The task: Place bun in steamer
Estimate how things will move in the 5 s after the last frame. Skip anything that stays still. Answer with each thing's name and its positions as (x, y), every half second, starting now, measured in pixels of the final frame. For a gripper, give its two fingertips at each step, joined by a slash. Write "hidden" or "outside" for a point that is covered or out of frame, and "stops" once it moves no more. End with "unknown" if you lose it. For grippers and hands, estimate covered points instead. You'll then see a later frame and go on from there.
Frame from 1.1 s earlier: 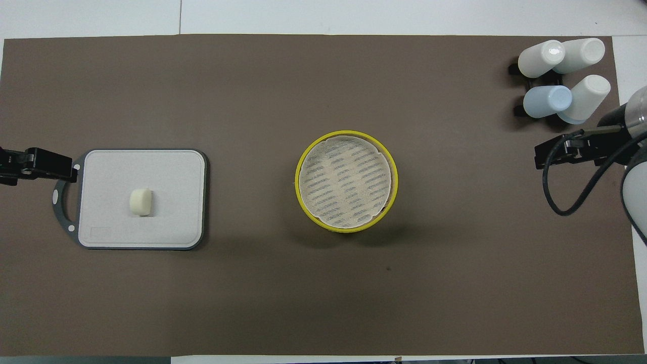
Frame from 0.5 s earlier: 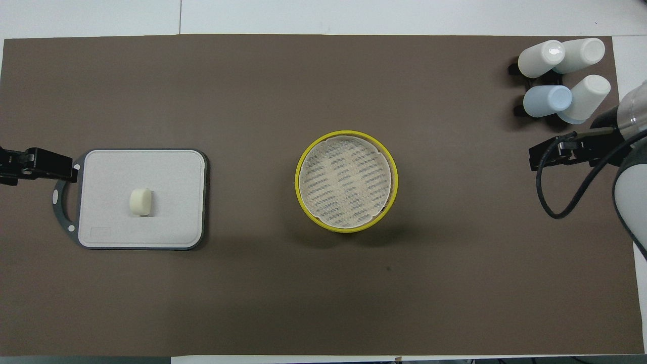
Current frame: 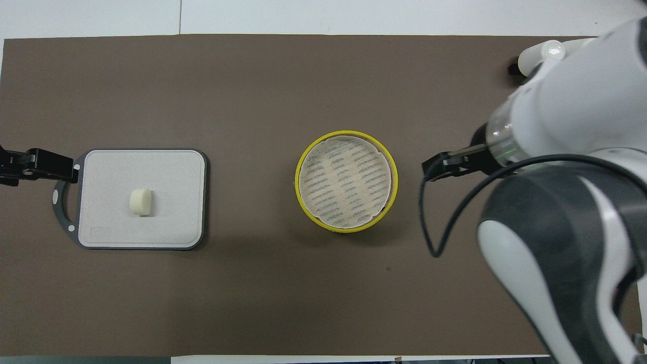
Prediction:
small white bun: (142, 202) (142, 202) (142, 202) (143, 201) (140, 193) (129, 178) (175, 168) hidden hidden hidden hidden
woven steamer lid with yellow rim: (347, 181) (347, 181) (347, 181) (347, 181) (359, 175) (386, 162) (448, 141) (523, 121) (534, 121) (475, 134) (393, 151)
robot's left gripper: (71, 176)/(16, 179) (120, 204)/(79, 204) (157, 207)/(121, 207) (159, 206)/(130, 206) (148, 203)/(139, 203) (123, 178)/(113, 180) (183, 165)/(172, 168) (330, 188)/(321, 191) (341, 189)/(321, 195) (324, 174)/(289, 189) (176, 154)/(133, 168)
robot's right gripper: (482, 164)/(431, 175) (316, 165)/(273, 171) (314, 169)/(274, 175) (314, 182)/(279, 186) (299, 182)/(293, 182) (301, 179)/(298, 180) (409, 146)/(405, 147) (483, 142)/(479, 143) (483, 145)/(479, 146) (464, 149)/(460, 151) (345, 160)/(341, 161)

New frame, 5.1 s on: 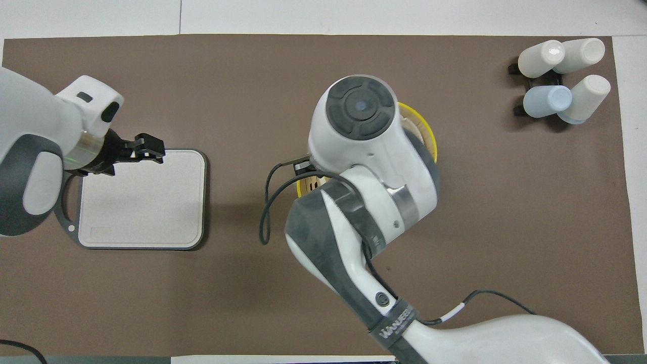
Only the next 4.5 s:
woven steamer lid with yellow rim: (382, 154) (358, 173) (349, 178) stops
robot's left gripper: (159, 157)/(115, 169) (98, 184)/(47, 185) (84, 189)/(33, 190) (82, 179)/(29, 180) stops
robot's right gripper: (330, 167)/(326, 168) (308, 184)/(305, 184) (299, 188)/(296, 189) (299, 187)/(292, 189) (311, 185)/(275, 192) (389, 158)/(346, 163) (520, 159)/(469, 163) (567, 158)/(516, 162) (574, 155)/(522, 159) (578, 152)/(526, 156)

